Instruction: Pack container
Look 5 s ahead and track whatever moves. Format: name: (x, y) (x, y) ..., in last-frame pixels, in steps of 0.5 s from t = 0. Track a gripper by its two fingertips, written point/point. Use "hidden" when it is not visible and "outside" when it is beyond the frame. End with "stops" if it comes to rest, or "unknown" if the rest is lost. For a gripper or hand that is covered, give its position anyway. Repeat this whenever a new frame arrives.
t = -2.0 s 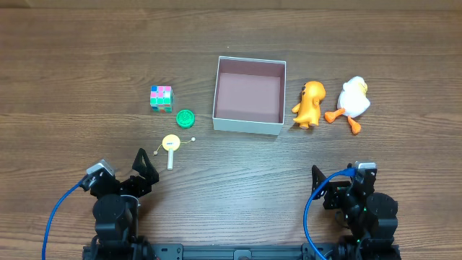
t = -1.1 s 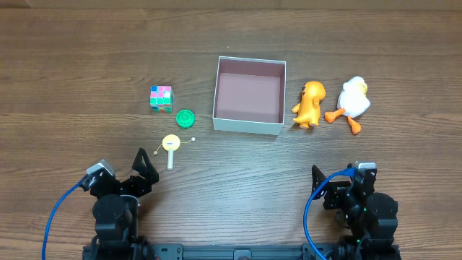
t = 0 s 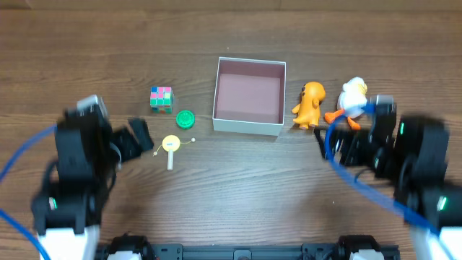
orange toy dinosaur: (310, 105) (310, 105) (309, 105) (289, 64) (230, 89) (232, 98) stops
white plush duck: (352, 103) (352, 103) (352, 103) (352, 103) (352, 103) (352, 103) (352, 103) (349, 97) (342, 82) (291, 75) (260, 92)
left gripper: (133, 120)/(143, 121) (142, 95)/(152, 117) (150, 91)/(158, 116) (153, 93)/(160, 117) stops
right gripper: (318, 129)/(348, 126) (309, 99)/(336, 102) (304, 100)/(322, 104) (283, 69)/(300, 71) (223, 92)/(240, 95) (222, 100)/(242, 102) (315, 74)/(340, 85) (335, 86)/(361, 99) (329, 85)/(354, 92) (283, 87)/(304, 89) (250, 99)/(273, 100)

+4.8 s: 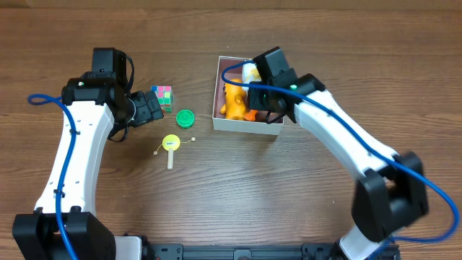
white plush duck: (258, 89) (263, 97) stops
multicoloured puzzle cube: (162, 98) (162, 98) (162, 98) (162, 98) (162, 98) (162, 98) (160, 94) (159, 90) (166, 78) (201, 79) (239, 100)
left gripper: (153, 93)/(160, 117) (153, 93)/(160, 117) (153, 93)/(160, 117) (155, 89)/(162, 113) (160, 70)/(160, 95) (150, 97)/(176, 98) (149, 93)/(174, 94) (147, 89)/(171, 90) (154, 78)/(178, 79) (189, 77)/(214, 79) (226, 98)/(251, 102)
right gripper: (249, 97)/(271, 98) (250, 101)/(276, 103) (284, 82)/(307, 86) (364, 89)/(389, 112) stops

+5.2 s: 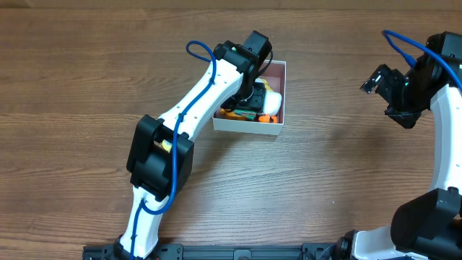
multicoloured puzzle cube: (246, 108) (254, 113) (258, 115) stops
round green toy: hidden hidden hidden hidden (186, 118) (186, 118) (186, 118) (186, 118) (186, 118) (185, 116) (183, 105)
left gripper: (234, 105)/(258, 109) (232, 100)/(261, 104) (235, 105)/(256, 109) (234, 89)/(258, 94) (219, 92)/(239, 97) (195, 107)/(215, 111) (184, 111)/(208, 115) (173, 116)/(201, 119) (173, 117)/(200, 120) (176, 115)/(195, 117) (174, 101)/(193, 103)

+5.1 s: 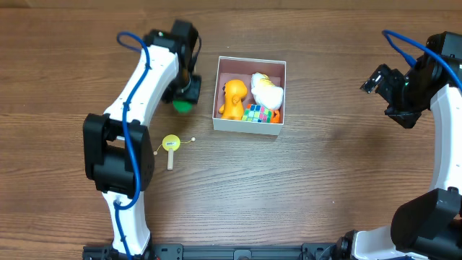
round green toy: (183, 103) (212, 103) (242, 103) (246, 102) stops
yellow rattle drum: (171, 149) (171, 149) (171, 149) (171, 149) (171, 149) (171, 149) (171, 149) (171, 149) (171, 149) (170, 145) (169, 139)
left gripper: (174, 100)/(193, 101) (204, 100)/(222, 103) (233, 100)/(251, 105) (230, 92)/(248, 96) (223, 82)/(242, 85) (207, 71)/(218, 84) (187, 55)/(186, 85) (172, 103)/(177, 120) (167, 144)/(182, 145) (163, 152)/(179, 153) (164, 144)/(176, 145)

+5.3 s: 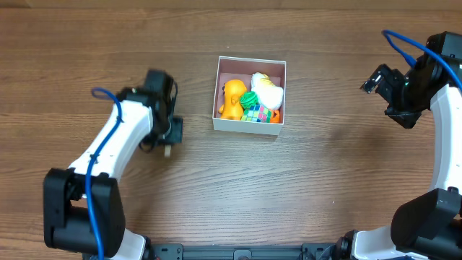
yellow rattle drum: (168, 134) (194, 93) (221, 84) (243, 78) stops
left gripper: (164, 139)/(174, 139) (184, 99)/(195, 100) (205, 86)/(218, 89) (211, 76)/(225, 83) (162, 79)/(175, 103) (113, 82)/(126, 123) stops
right gripper: (362, 89)/(387, 112) (362, 89)/(387, 112) (362, 89)/(387, 112) (362, 89)/(387, 112) (362, 89)/(387, 112) (362, 89)/(387, 112) (359, 87)/(386, 111) (352, 88)/(389, 103) (369, 91)/(415, 108) (357, 126)/(397, 140) (347, 147)/(383, 160)

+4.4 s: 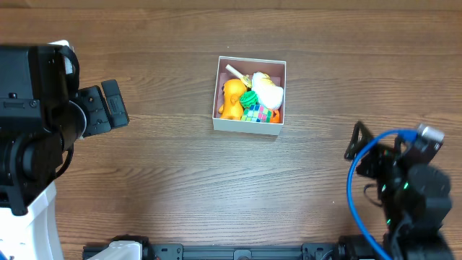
right gripper: (359, 122)/(399, 136) (349, 143)/(386, 156) (340, 158)/(375, 169) (338, 161)/(373, 173) (336, 164)/(371, 176) stops

